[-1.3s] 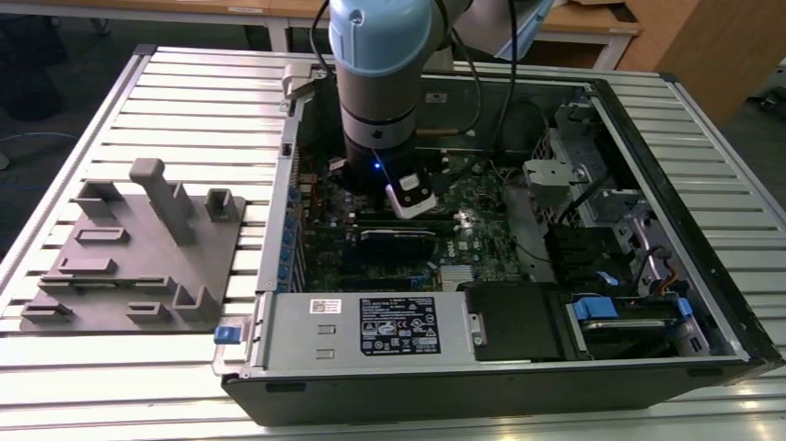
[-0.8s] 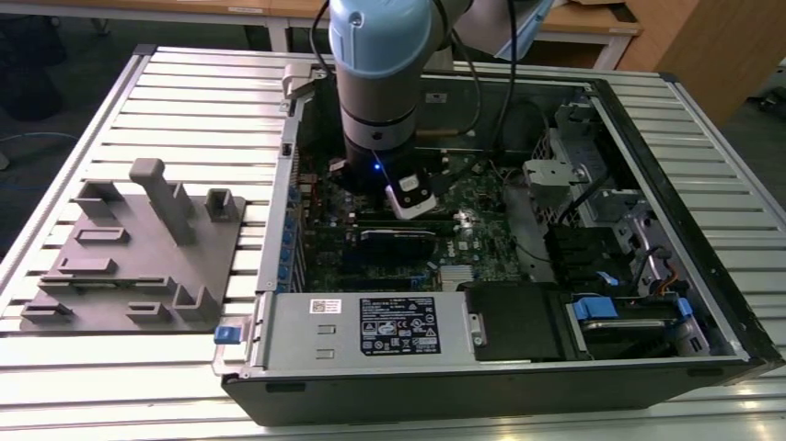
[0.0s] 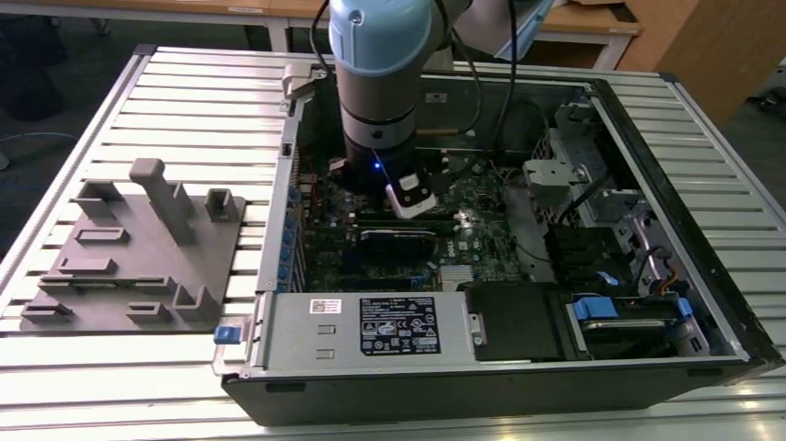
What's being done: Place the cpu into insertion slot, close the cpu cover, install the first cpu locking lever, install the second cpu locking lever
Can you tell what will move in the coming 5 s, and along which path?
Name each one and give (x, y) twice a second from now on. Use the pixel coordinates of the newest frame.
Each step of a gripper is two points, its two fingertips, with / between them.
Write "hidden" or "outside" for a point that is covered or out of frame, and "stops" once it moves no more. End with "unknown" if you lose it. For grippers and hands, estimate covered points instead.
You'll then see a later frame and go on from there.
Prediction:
gripper: (379, 205)/(378, 205) (379, 200)/(379, 200) (379, 195)/(379, 195) (379, 196)/(379, 196) (380, 198)/(380, 198) (388, 198)/(388, 198) (399, 198)/(399, 198) (401, 195)/(401, 195) (401, 190)/(401, 190) (403, 188)/(402, 188) (410, 188)/(410, 188)

